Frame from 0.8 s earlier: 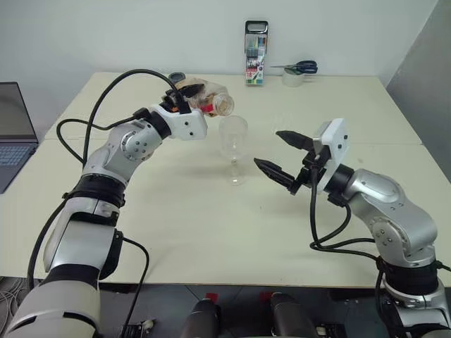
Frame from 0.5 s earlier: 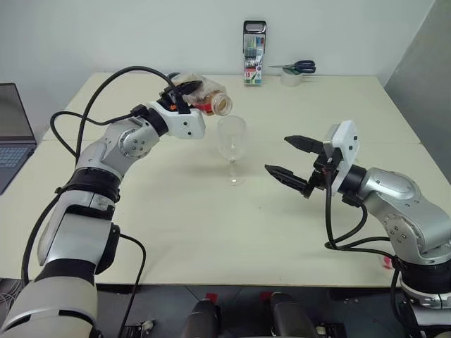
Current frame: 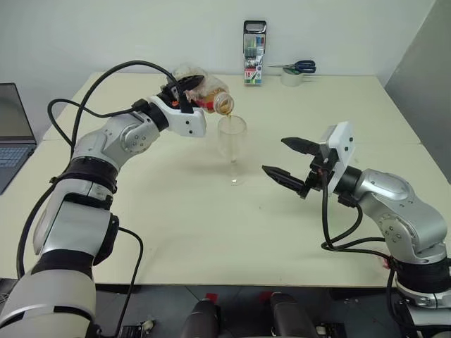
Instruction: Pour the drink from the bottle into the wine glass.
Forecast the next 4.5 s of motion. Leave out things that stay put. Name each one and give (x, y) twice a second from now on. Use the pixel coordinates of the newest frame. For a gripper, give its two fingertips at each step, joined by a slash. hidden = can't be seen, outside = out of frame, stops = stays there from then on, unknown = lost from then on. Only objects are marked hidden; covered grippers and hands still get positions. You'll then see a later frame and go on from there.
clear plastic drink bottle with red label: (201, 88) (201, 84) (201, 81) (201, 80) (202, 83) (204, 89) (192, 86) (162, 101) (148, 142) (150, 149)
left gripper: (204, 76)/(197, 100) (205, 73)/(196, 97) (205, 69)/(195, 94) (206, 68)/(196, 93) (206, 71)/(197, 95) (206, 76)/(198, 100) (198, 82)/(184, 93) (174, 106)/(149, 103) (161, 143)/(134, 146) (168, 154)/(130, 156)
right gripper: (280, 140)/(261, 166) (278, 140)/(258, 167) (275, 141)/(255, 167) (273, 141)/(253, 168) (273, 140)/(253, 167) (273, 135)/(252, 162) (270, 137)/(249, 165) (260, 147)/(241, 177) (249, 150)/(232, 181) (246, 149)/(228, 179)

